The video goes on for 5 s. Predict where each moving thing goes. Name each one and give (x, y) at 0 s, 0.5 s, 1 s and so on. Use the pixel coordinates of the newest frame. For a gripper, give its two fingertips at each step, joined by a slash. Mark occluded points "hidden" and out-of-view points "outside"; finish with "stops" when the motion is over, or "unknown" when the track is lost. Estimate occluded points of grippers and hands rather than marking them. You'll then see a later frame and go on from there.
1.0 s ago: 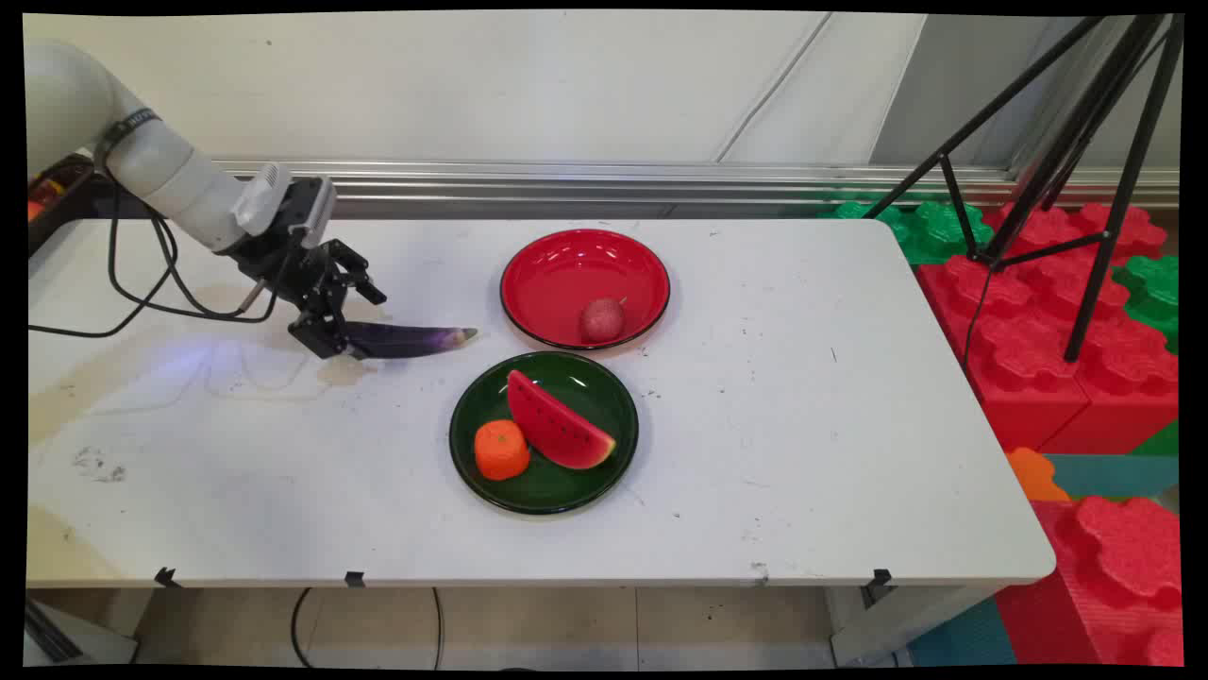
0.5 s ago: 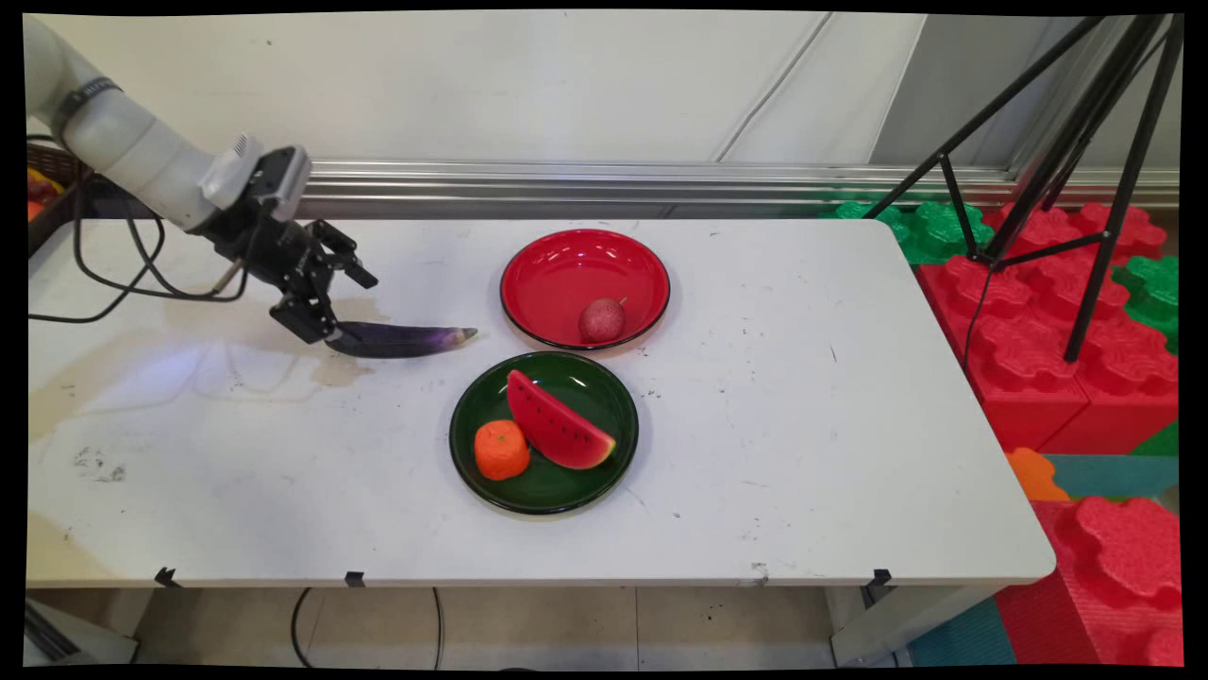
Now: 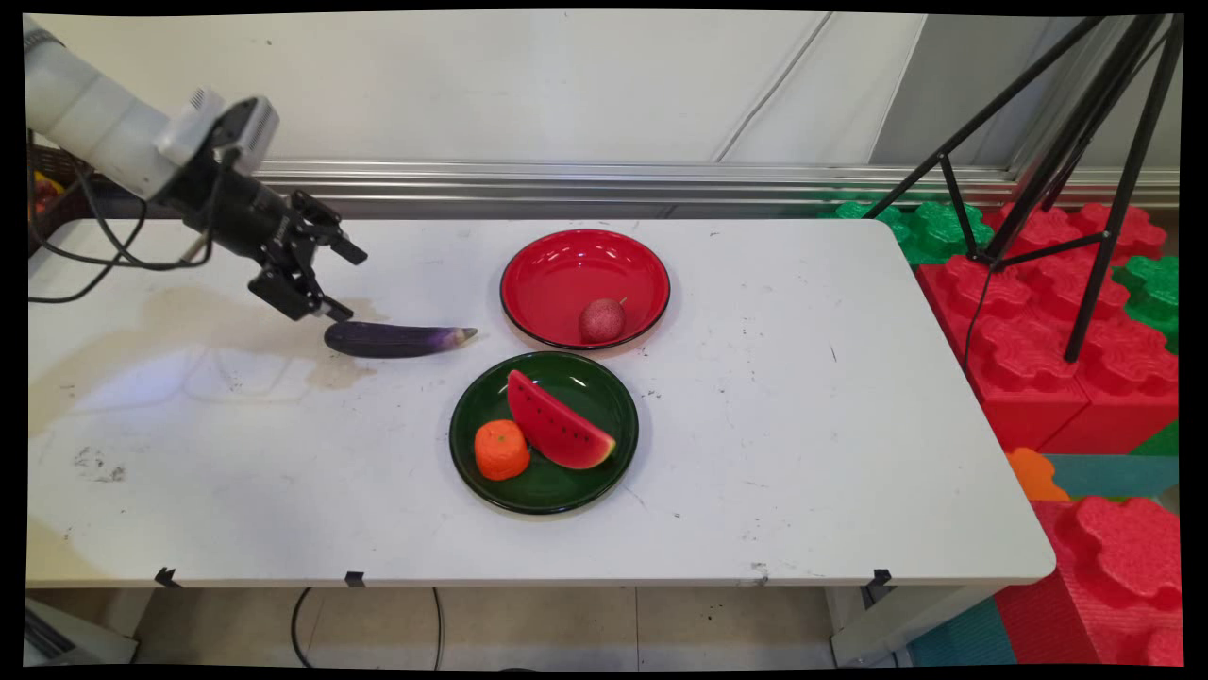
orange tangerine: (500, 450) (500, 450) (500, 450) (500, 450) (500, 450) (500, 450) (500, 450) (501, 449) (510, 436) (503, 422) (485, 397)
black robot gripper: (349, 315)/(364, 259) (349, 320)/(367, 263) (349, 324)/(370, 267) (357, 344)/(380, 283) (407, 403)/(422, 337) (444, 443)/(455, 375) (472, 456)/(481, 389) (499, 468)/(507, 403) (515, 455)/(519, 414) (508, 439)/(512, 401) (489, 414)/(495, 374)

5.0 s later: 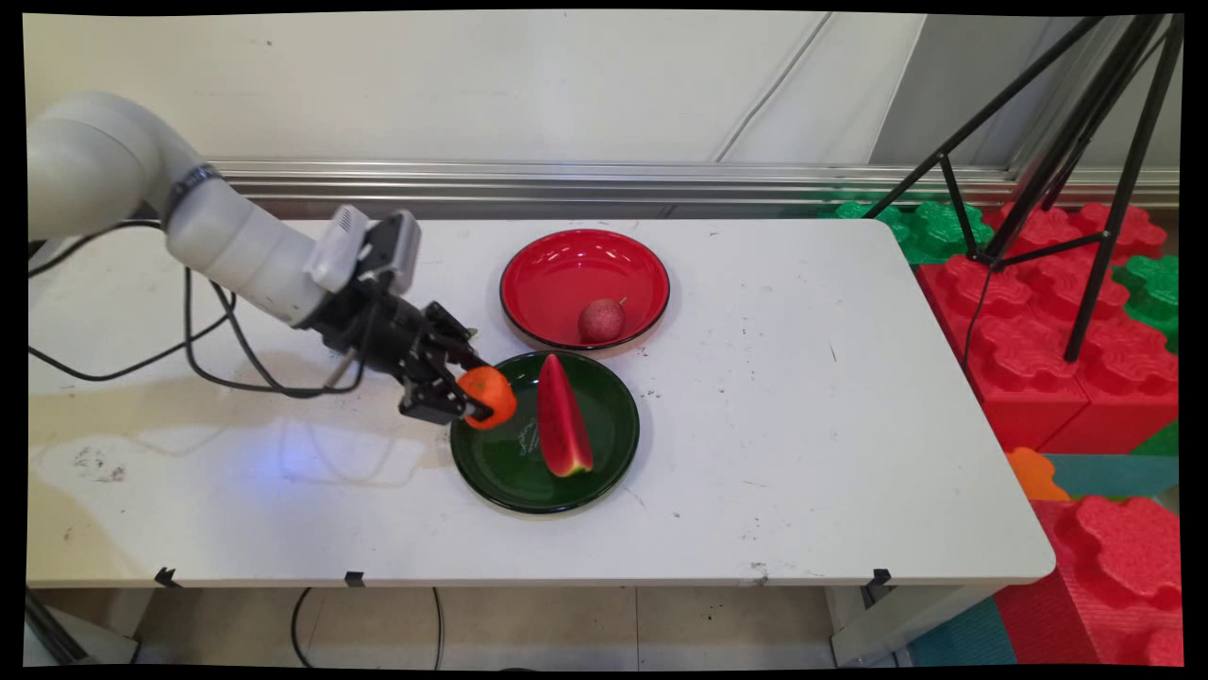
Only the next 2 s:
orange tangerine: (485, 397) (451, 368) (391, 363) (371, 375) (366, 389)
black robot gripper: (489, 414)/(495, 374) (457, 385)/(464, 344) (395, 380)/(404, 338) (373, 392)/(383, 352) (364, 404)/(376, 357)

